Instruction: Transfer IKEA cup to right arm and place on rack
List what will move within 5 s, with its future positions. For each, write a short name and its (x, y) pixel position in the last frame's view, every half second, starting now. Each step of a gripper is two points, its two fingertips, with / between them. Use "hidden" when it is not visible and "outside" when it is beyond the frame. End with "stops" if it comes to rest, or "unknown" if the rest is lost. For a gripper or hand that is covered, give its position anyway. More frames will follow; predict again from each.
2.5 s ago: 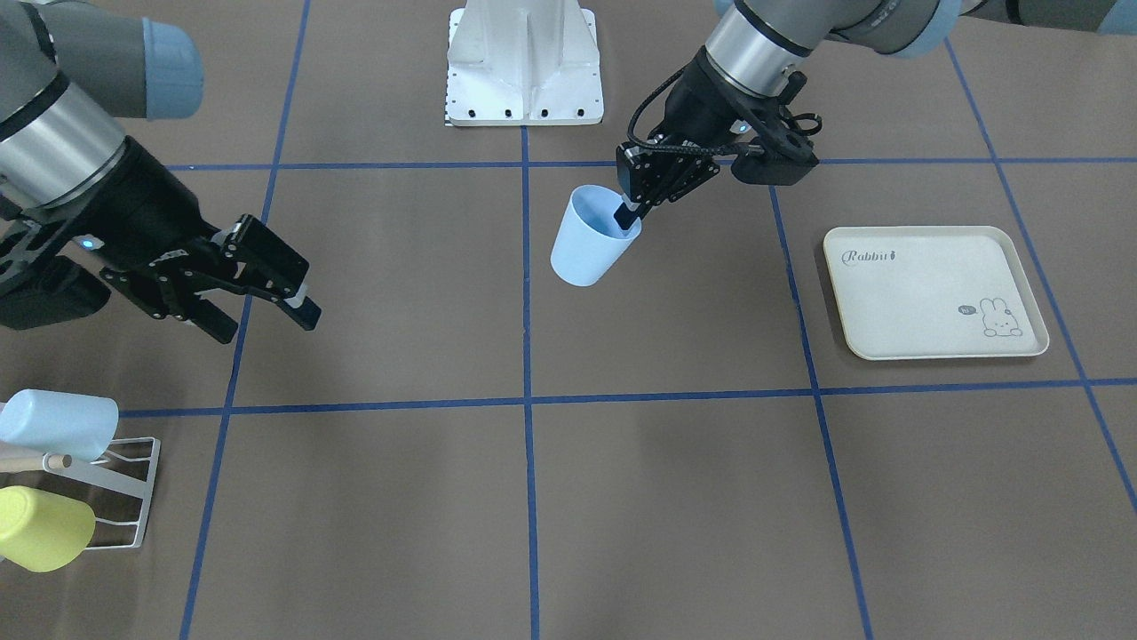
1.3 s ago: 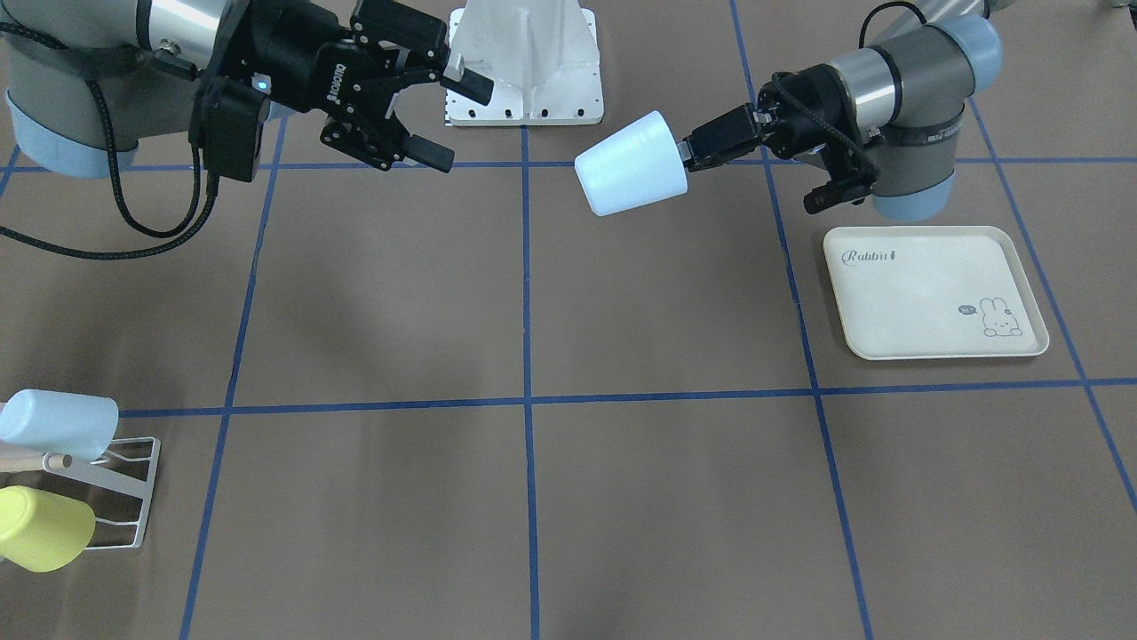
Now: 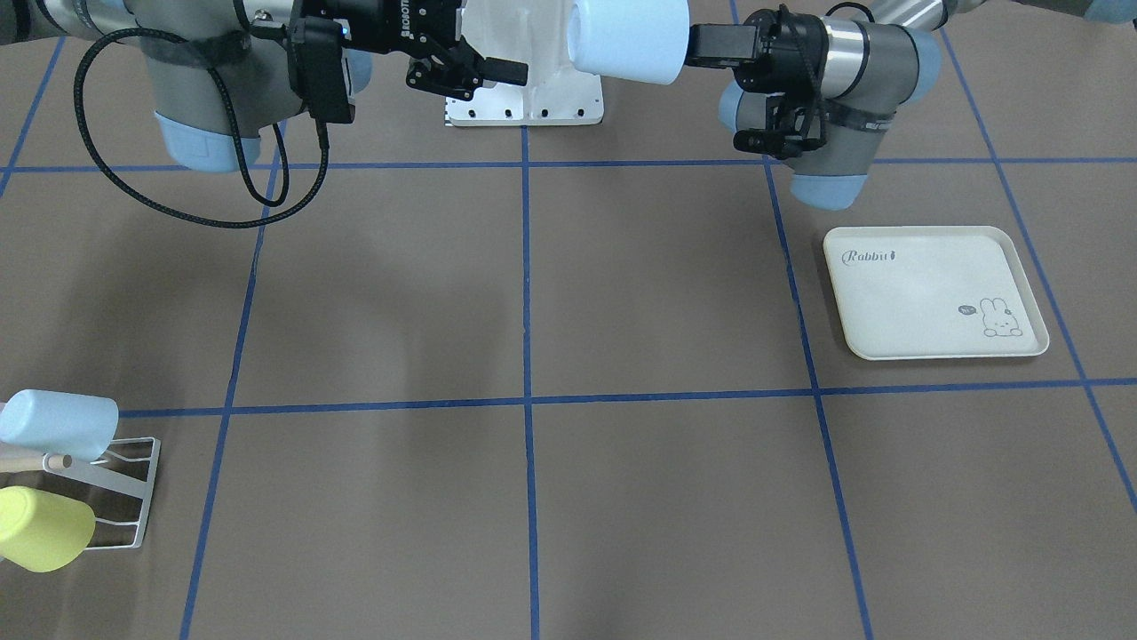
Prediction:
pale blue IKEA cup: (629, 37) (616, 36) (604, 34) (596, 35) (590, 34) (584, 33) (557, 53) (347, 250) (224, 364) hidden hidden
robot's left gripper: (632, 37)/(634, 36) (616, 28)/(618, 28) (607, 29)/(608, 28) (595, 34)/(596, 34) (586, 34)/(587, 34) (581, 34)/(598, 29) (619, 73)/(662, 53) (670, 191)/(702, 163) (744, 312)/(739, 286) (905, 377)/(875, 358) (981, 382)/(946, 365)
robot's right gripper: outside/(532, 74) outside/(543, 65) outside/(547, 66) outside/(550, 65) outside/(558, 59) outside/(560, 55) (534, 21)/(524, 83) (363, 220)/(338, 267) (124, 393)/(73, 419) outside outside

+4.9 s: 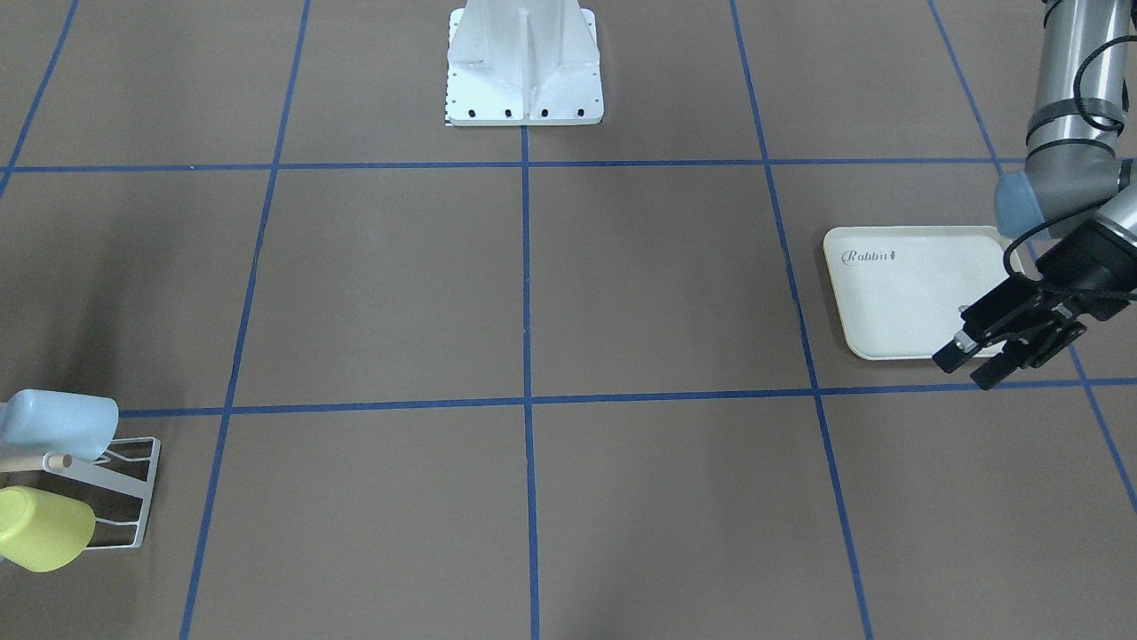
robot's left gripper: (972, 383)/(937, 366) (994, 378)/(959, 362) (995, 376)/(960, 360) (994, 375)/(959, 357) (995, 369)/(960, 350) (994, 365)/(959, 347) (996, 365)/(961, 346) (1050, 370)/(1010, 351) outside/(1135, 360) outside outside

